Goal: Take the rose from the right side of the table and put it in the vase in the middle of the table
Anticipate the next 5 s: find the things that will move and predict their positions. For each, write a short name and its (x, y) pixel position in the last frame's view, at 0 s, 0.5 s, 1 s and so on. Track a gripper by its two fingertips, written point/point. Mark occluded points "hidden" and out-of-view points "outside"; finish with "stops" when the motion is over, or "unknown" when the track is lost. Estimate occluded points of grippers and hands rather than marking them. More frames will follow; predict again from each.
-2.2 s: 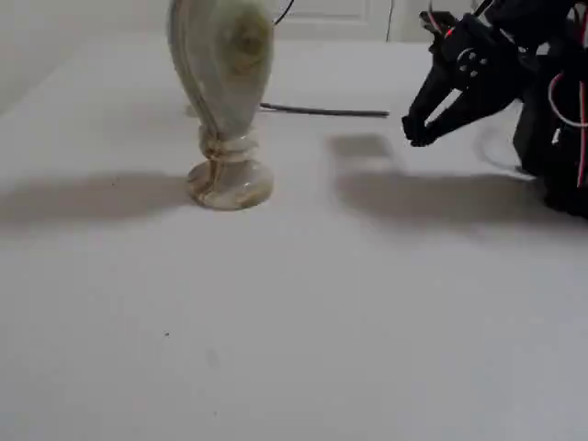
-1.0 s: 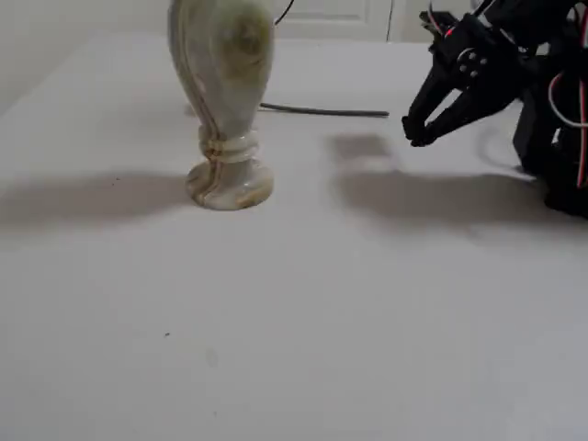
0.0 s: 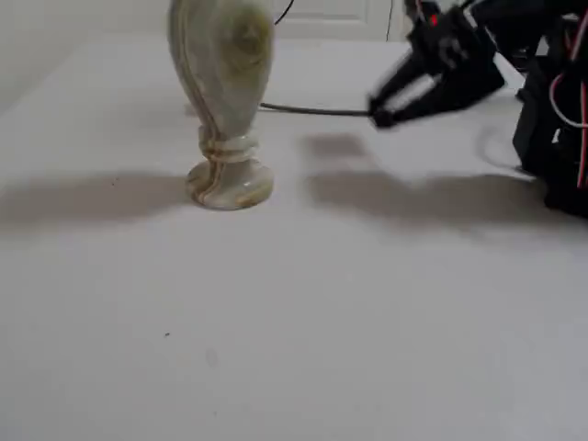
long-stemmed rose: (286, 108) (286, 108) (286, 108) (286, 109) (285, 112) (285, 114) (284, 79) (281, 6) hidden hidden hidden
black robot gripper: (371, 115)/(378, 126) (320, 107)/(335, 116) (269, 99)/(292, 107) (240, 98)/(266, 105) (245, 110)/(263, 116) (250, 122)/(261, 126) (253, 130)/(260, 132) outside outside outside outside

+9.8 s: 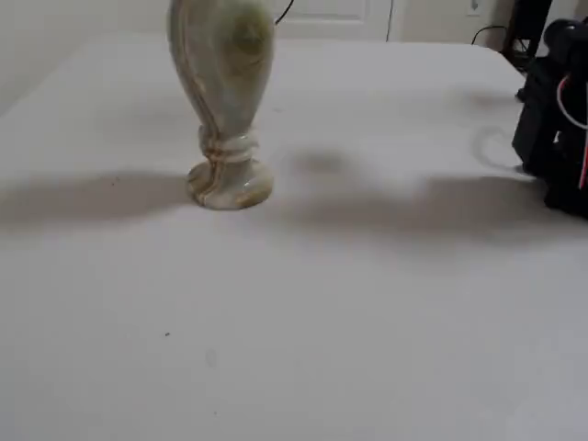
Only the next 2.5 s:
black robot gripper: outside (422, 44)/(432, 62) (396, 118)/(401, 128) (389, 136)/(394, 145) (390, 122)/(393, 132) (388, 133)/(393, 142)

